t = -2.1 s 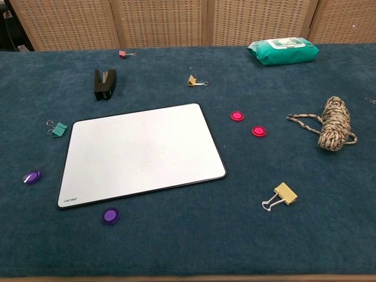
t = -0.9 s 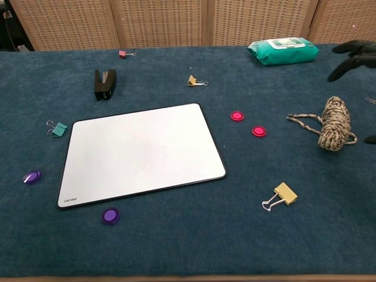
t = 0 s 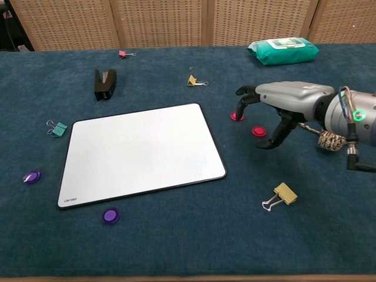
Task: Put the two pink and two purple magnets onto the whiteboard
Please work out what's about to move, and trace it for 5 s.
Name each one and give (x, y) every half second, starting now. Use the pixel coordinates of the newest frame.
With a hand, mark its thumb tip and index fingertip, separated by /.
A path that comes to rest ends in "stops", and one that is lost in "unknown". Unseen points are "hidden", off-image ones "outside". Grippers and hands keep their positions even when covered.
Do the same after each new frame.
pink round magnet: (259, 131) (259, 131) (259, 131) (259, 131) (259, 131) (259, 131) (256, 131) (201, 129) (174, 144) (174, 161) (173, 166)
right robot hand: (257, 145)/(238, 119) (266, 135)/(253, 120) (270, 137)/(258, 122) (268, 137)/(257, 124) (265, 138)/(255, 124) (263, 138)/(255, 126) (261, 137)/(253, 125) (206, 137)/(198, 122) (179, 152)/(170, 136) (181, 163)/(172, 148) (197, 140)/(187, 130)

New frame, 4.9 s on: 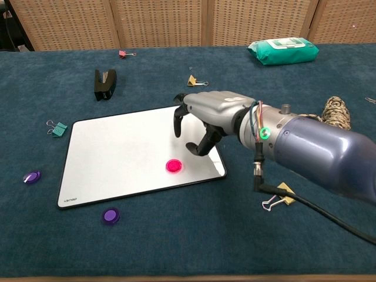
pink round magnet: hidden (237, 116) (237, 116) (237, 116) (237, 116) (238, 115) (241, 113) (229, 111) (193, 117) (152, 141) (164, 145)
right robot hand: (187, 145)/(177, 136) (234, 118)/(223, 105) (238, 121)/(226, 106) (240, 123)/(228, 108) (237, 123)/(227, 112) (237, 122)/(229, 112) (241, 120)/(234, 111) (230, 118)/(221, 109) (194, 125)/(184, 115) (152, 150)/(142, 139) (164, 153)/(156, 143)

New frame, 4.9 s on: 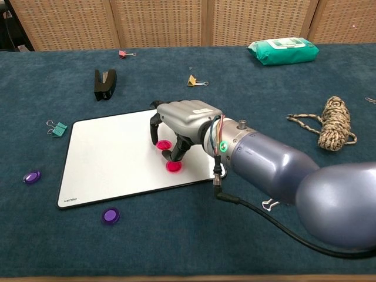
pink round magnet: (164, 145) (167, 145) (166, 154) stops
left robot hand: outside outside outside outside outside outside (0, 179)/(31, 132) (9, 185)/(35, 145) (19, 188)/(40, 159) (23, 186)/(40, 162) (27, 187)/(41, 167)
right robot hand: (163, 153)/(155, 143) (166, 153)/(159, 143) (167, 161)/(159, 143) (165, 152)/(154, 127) (258, 120)/(230, 65) outside outside outside outside outside outside

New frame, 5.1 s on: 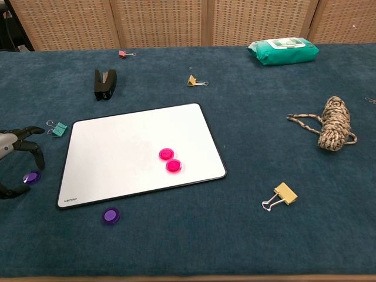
purple round magnet: (32, 177) (30, 179) (29, 178) (41, 157) (73, 145) (104, 146) (115, 151) (118, 155) (120, 157) stops
left robot hand: (28, 187)/(42, 168) (29, 187)/(39, 172) (28, 186)/(38, 172) (40, 166)/(50, 151) (71, 154)/(82, 140) (101, 155)/(113, 141) (112, 159)/(124, 146) (114, 163)/(126, 150) (115, 164)/(131, 144) (104, 172)/(131, 141) (86, 195)/(122, 164)

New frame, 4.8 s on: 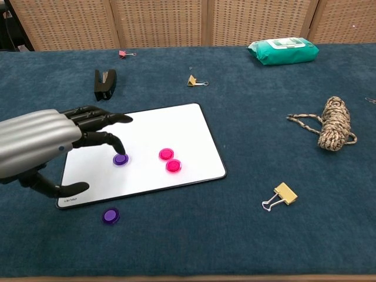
purple round magnet: (110, 216) (110, 216) (110, 216) (110, 216) (110, 216) (107, 217) (107, 207) (114, 167) (123, 167) (130, 167) (129, 170)
left robot hand: (88, 186)/(123, 153) (84, 215)/(122, 185) (90, 223)/(123, 200) (96, 225)/(124, 208) (100, 227)/(123, 214) (100, 226)/(119, 216) (100, 217)/(119, 206) (110, 177)/(125, 164) (120, 176)/(134, 164) (126, 176)/(140, 164) (126, 179)/(139, 167)

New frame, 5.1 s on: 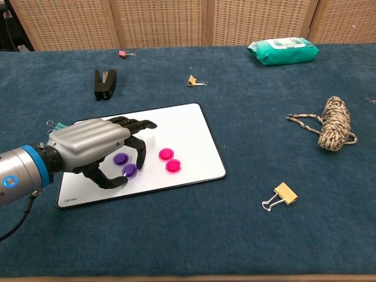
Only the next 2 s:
left robot hand: (126, 179)/(139, 168) (126, 179)/(139, 167) (125, 178)/(147, 154) (90, 136)/(115, 78) outside

